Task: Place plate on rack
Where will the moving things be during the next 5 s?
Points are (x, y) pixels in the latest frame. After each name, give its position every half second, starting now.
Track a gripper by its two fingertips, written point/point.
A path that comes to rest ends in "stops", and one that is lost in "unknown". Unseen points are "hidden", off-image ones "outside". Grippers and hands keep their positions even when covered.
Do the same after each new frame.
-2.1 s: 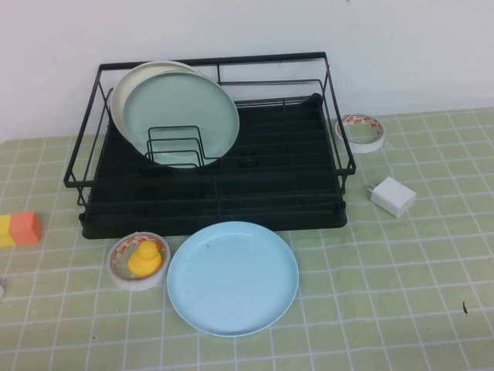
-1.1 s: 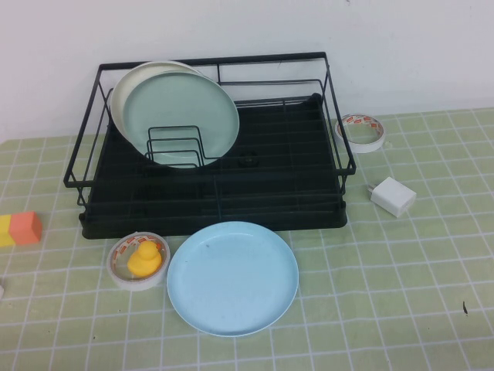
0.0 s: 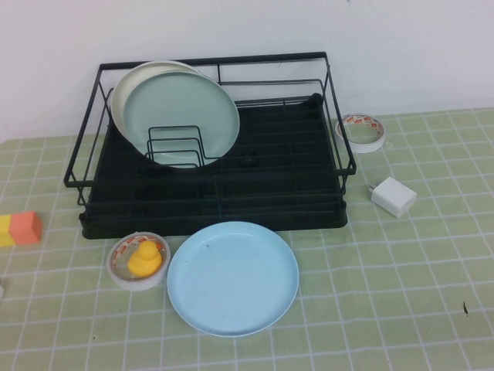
light blue plate: (232, 279) (232, 279) (232, 279) (232, 279) (232, 279) (231, 279) (228, 278) (216, 278) (190, 279) (165, 279) (162, 274)
robot's left gripper: outside outside outside (15, 290)/(15, 290) (15, 290)/(15, 290) (15, 290)/(15, 290) (15, 290)/(16, 289) (21, 287)/(21, 287) (44, 305)/(45, 304) (68, 316)/(88, 301) (76, 312)/(109, 287)
robot's right gripper: outside outside outside (383, 272)/(383, 272) (298, 274)/(316, 276) (287, 283)/(305, 288) (281, 283)/(292, 288) (286, 285)/(286, 285) (265, 262)/(266, 262) (237, 243)/(237, 243) (239, 243)/(240, 243)

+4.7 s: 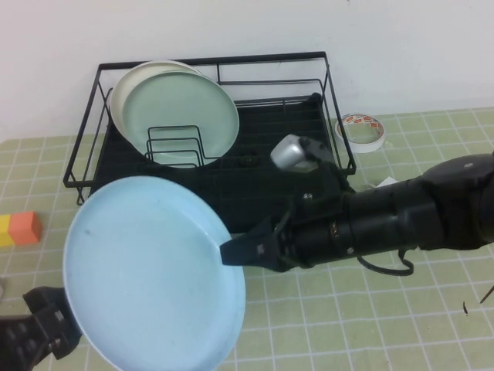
light blue plate: (154, 279) (167, 271) (173, 263) (153, 250) (132, 238) (89, 158) (126, 105) (160, 117) (168, 124) (177, 131) (178, 132)
robot's left gripper: (67, 316)/(101, 289) (79, 312)/(112, 287) (69, 292)/(99, 265) (99, 293)/(107, 294) (93, 273)/(102, 280) (36, 147)/(47, 157) (91, 81)/(97, 91) (140, 92)/(143, 101) (161, 102)/(164, 110) (131, 66)/(144, 89) outside
robot's right gripper: (227, 255)/(228, 255) (255, 228)/(256, 228) (239, 241)/(240, 241) (215, 245)/(215, 244) (210, 231)/(214, 190) (317, 77)/(320, 71) (350, 182)/(350, 182) (354, 205)/(354, 205) (354, 204)/(354, 204) (359, 198)/(359, 198) outside

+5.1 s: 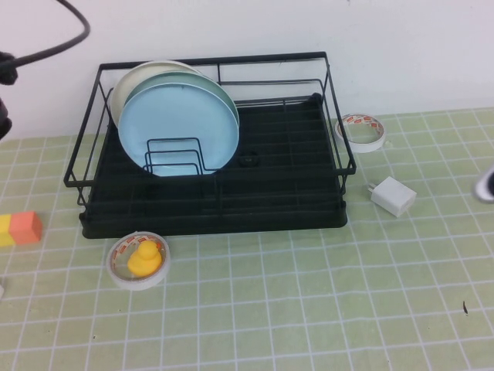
robot's left gripper: outside outside (144, 178)/(144, 178) (270, 342)/(270, 342) (240, 345)/(240, 345) (229, 334)/(229, 334) (92, 249)/(92, 249) outside outside outside outside
robot's right gripper: outside (408, 160)/(408, 160) outside outside outside outside stops

